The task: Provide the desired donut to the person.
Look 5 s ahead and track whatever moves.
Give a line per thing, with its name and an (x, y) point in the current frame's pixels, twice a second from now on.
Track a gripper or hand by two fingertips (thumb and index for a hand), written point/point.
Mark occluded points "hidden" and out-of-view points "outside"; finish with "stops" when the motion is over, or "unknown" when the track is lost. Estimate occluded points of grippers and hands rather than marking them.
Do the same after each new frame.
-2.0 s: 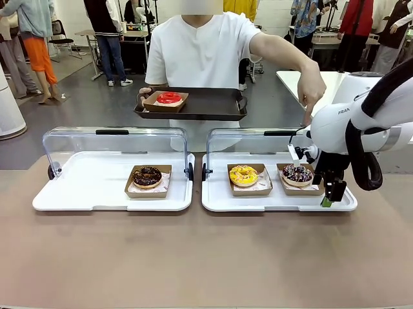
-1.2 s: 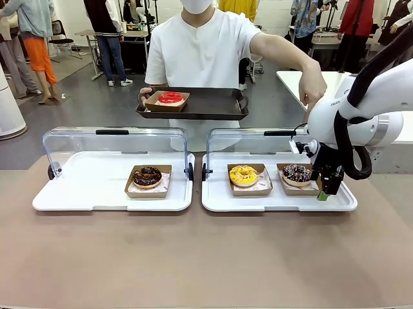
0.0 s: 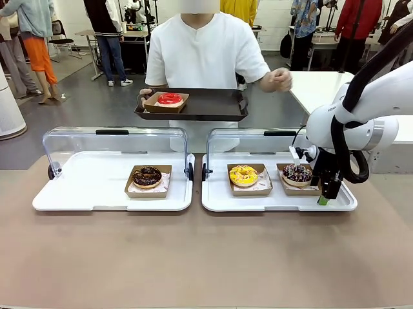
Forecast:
white-sprinkled chocolate donut in paper box: (300, 178) (300, 179) (301, 180) (302, 182) (314, 184) (322, 169) (319, 119) (316, 113) (314, 110) stops
black serving tray: (192, 104) (193, 104) (195, 104) (196, 101) (197, 102) (199, 102) (197, 104) (198, 114) (199, 120) stops
red glazed donut in paper box: (167, 102) (169, 101) (170, 101) (170, 98) (172, 99) (173, 100) (168, 101) (168, 112) (167, 119) stops
human hand on the left: (151, 91)/(145, 106) (152, 90)/(146, 105) (154, 90)/(148, 104) (155, 89)/(147, 103) (155, 89)/(148, 104) (153, 91)/(149, 105) (148, 92)/(142, 106) (145, 100)/(140, 114) (144, 104)/(139, 119) stops
human hand on the right: (275, 79)/(280, 78) (260, 85)/(265, 91) (244, 91)/(249, 104) (241, 91)/(246, 105) (242, 91)/(247, 106) (243, 91)/(249, 106) (247, 91)/(254, 107) (251, 98)/(258, 117) (254, 102)/(261, 122) stops
robot's right gripper: (314, 193)/(318, 204) (314, 195)/(317, 202) (315, 198)/(316, 199) (317, 197)/(317, 197) (334, 200)/(335, 200) (351, 184)/(351, 185) (344, 130)/(344, 131) (332, 124)/(333, 125) (336, 122)/(336, 122) stops

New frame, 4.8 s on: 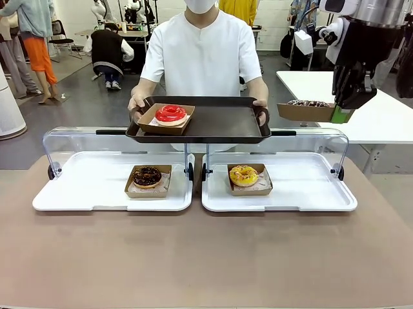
white-sprinkled chocolate donut in paper box: (314, 111) (312, 109) (274, 97) (242, 112) (232, 115) (226, 119) (226, 120) (225, 119) stops
robot's right gripper: (336, 122)/(336, 123) (334, 119)/(334, 120) (288, 111)/(288, 111) (257, 124)/(257, 125) (246, 125)/(246, 125) (241, 129)/(241, 130) (239, 131)/(239, 132) (236, 129)/(237, 134) (234, 120)/(236, 134) (236, 116)/(239, 133) (259, 117)/(261, 134)

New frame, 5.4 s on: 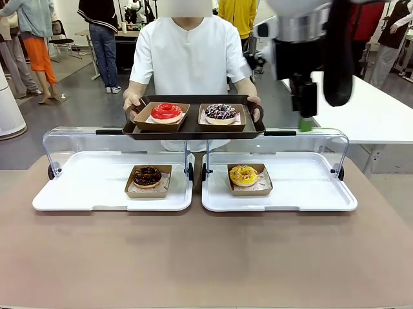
white-sprinkled chocolate donut in paper box: (221, 117) (221, 115) (231, 104) (264, 95) (294, 86) (312, 81) (324, 84) (339, 90) (348, 95) (351, 98) (354, 101)
black serving tray: (194, 117) (194, 116) (206, 106) (242, 99) (276, 93) (302, 89) (321, 93) (338, 99) (349, 103) (352, 106) (354, 109)
red glazed donut in paper box: (163, 116) (163, 115) (176, 103) (220, 98) (264, 93) (302, 92) (327, 95) (348, 102) (361, 107) (363, 110) (365, 113)
human hand on the left: (139, 104)/(135, 118) (140, 102)/(135, 117) (153, 94)/(148, 108) (193, 92)/(194, 104) (235, 91)/(241, 102) (280, 95)/(286, 102) (313, 100)/(316, 105) (340, 108)/(342, 113) (358, 115)/(359, 119) (360, 118)/(362, 123) (362, 121)/(365, 127)
human hand on the right: (248, 99)/(256, 119) (248, 97)/(256, 117) (253, 91)/(261, 108) (260, 86)/(268, 96) (268, 81)/(276, 85) (283, 77)/(287, 80) (298, 77)/(297, 82) (312, 83)/(315, 85) (321, 87)/(327, 88) (323, 90)/(330, 90) (324, 92)/(334, 92)
robot's right gripper: (301, 112)/(308, 131) (335, 121)/(354, 140) (334, 122)/(354, 142) (333, 122)/(354, 142) (333, 122)/(354, 142) (340, 115)/(360, 133) (374, 106)/(394, 118) (389, 108)/(404, 116) (388, 112)/(407, 123) (386, 115)/(406, 126) (389, 115)/(409, 126)

